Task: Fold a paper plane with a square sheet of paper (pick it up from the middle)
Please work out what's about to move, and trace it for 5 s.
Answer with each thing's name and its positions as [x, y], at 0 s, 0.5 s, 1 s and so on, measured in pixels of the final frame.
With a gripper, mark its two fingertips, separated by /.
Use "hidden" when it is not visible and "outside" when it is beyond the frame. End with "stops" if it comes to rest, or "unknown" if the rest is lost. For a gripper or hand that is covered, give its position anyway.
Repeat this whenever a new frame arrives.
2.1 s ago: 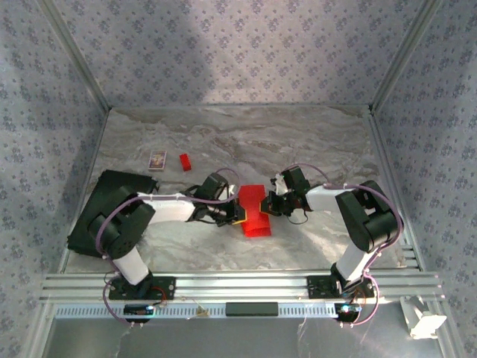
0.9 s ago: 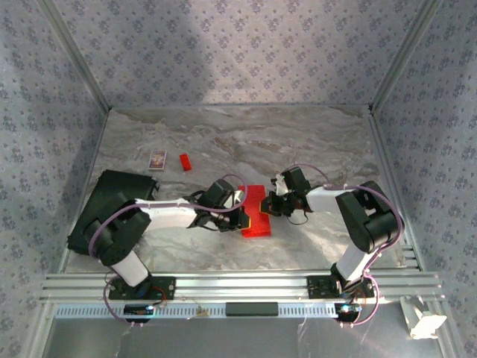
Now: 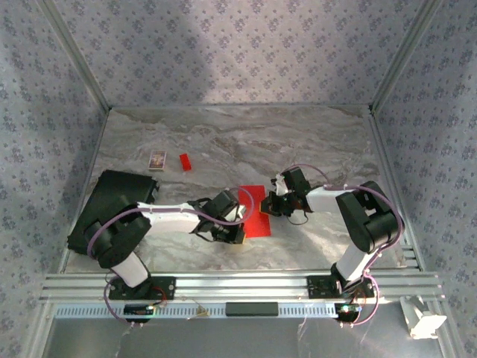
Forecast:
robot's left gripper: [242, 241]/[242, 241] [238, 217]/[238, 217] [246, 218]/[246, 218] [245, 216]/[245, 216] [245, 202]/[245, 202] [246, 194]/[246, 194] stops
robot's right gripper: [261, 211]/[261, 211] [261, 211]/[261, 211] [261, 211]/[261, 211] [261, 211]/[262, 211] [261, 211]/[261, 211] [261, 211]/[261, 211] [262, 210]/[266, 212] [266, 223]/[276, 227] [265, 232]/[273, 236] stops

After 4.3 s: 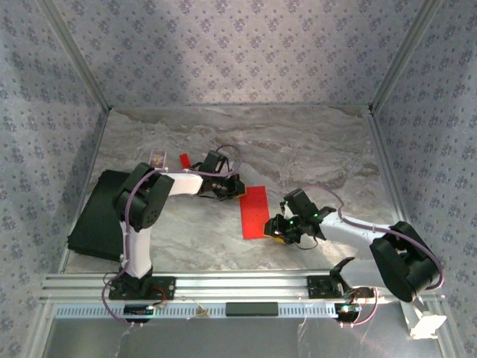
robot's left gripper: [245, 194]/[245, 194] [245, 194]/[245, 194] [245, 194]/[245, 194] [245, 194]/[245, 194] [245, 194]/[245, 194] [245, 194]/[246, 193] [237, 181]/[248, 176] [240, 195]/[249, 195] [252, 213]/[264, 220] [258, 222]/[270, 238] [259, 219]/[269, 235]
robot's right gripper: [265, 233]/[273, 237] [263, 230]/[271, 233] [265, 231]/[272, 235] [261, 226]/[268, 230] [258, 216]/[265, 220] [262, 217]/[264, 218] [264, 215]/[264, 215] [262, 211]/[265, 213] stops

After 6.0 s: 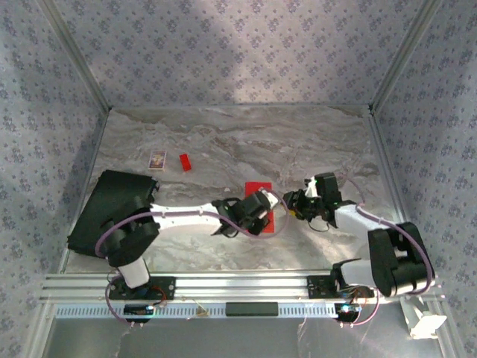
robot's left gripper: [262, 219]/[262, 219] [270, 216]/[270, 216] [268, 216]/[268, 216] [262, 213]/[262, 213] [256, 212]/[256, 212] stops
robot's right gripper: [280, 203]/[285, 208] [285, 207]/[288, 209] [275, 219]/[275, 219] [276, 222]/[276, 222] [276, 221]/[276, 222] [276, 221]/[277, 221] [271, 217]/[271, 218] stops

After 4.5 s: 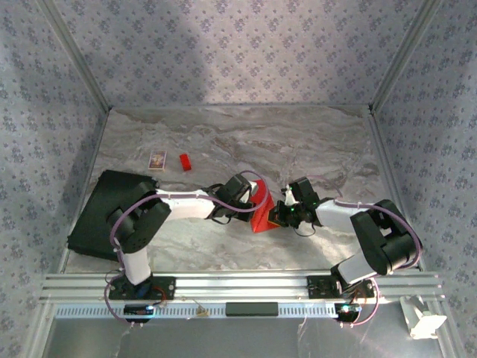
robot's right gripper: [268, 219]/[269, 219] [268, 219]/[268, 219] [268, 219]/[268, 219] [268, 219]/[268, 219] [268, 217]/[268, 217] [258, 204]/[258, 204] [262, 211]/[262, 211] [264, 203]/[264, 203] [269, 203]/[269, 203] [272, 201]/[272, 201] [268, 200]/[268, 200]

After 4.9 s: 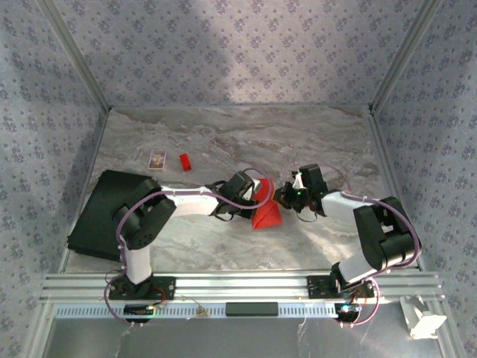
robot's left gripper: [254, 210]/[254, 210] [254, 210]/[254, 210] [247, 208]/[255, 211] [259, 211]/[259, 211] [265, 219]/[265, 219] [265, 221]/[265, 221] [262, 224]/[263, 224] [256, 232]/[256, 232] [264, 215]/[264, 215] [261, 221]/[261, 221] [261, 221]/[261, 221]
robot's right gripper: [273, 198]/[273, 198] [263, 207]/[263, 208] stops

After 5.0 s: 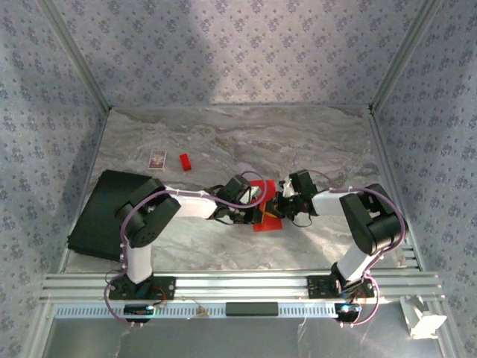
robot's left gripper: [261, 221]/[261, 221] [261, 221]/[261, 221] [261, 221]/[261, 221] [259, 223]/[259, 223] [267, 217]/[267, 217] [263, 220]/[263, 220] [258, 226]/[258, 226] [254, 229]/[254, 229] [259, 206]/[259, 206] [258, 213]/[258, 213] [259, 218]/[259, 218]
robot's right gripper: [265, 211]/[265, 211] [276, 201]/[277, 201] [269, 201]/[269, 201] [268, 207]/[268, 207] [267, 207]/[267, 207] [267, 206]/[267, 206] [267, 206]/[267, 206] [266, 206]/[266, 206] [271, 196]/[275, 199] [274, 212]/[279, 215] [274, 221]/[281, 224]

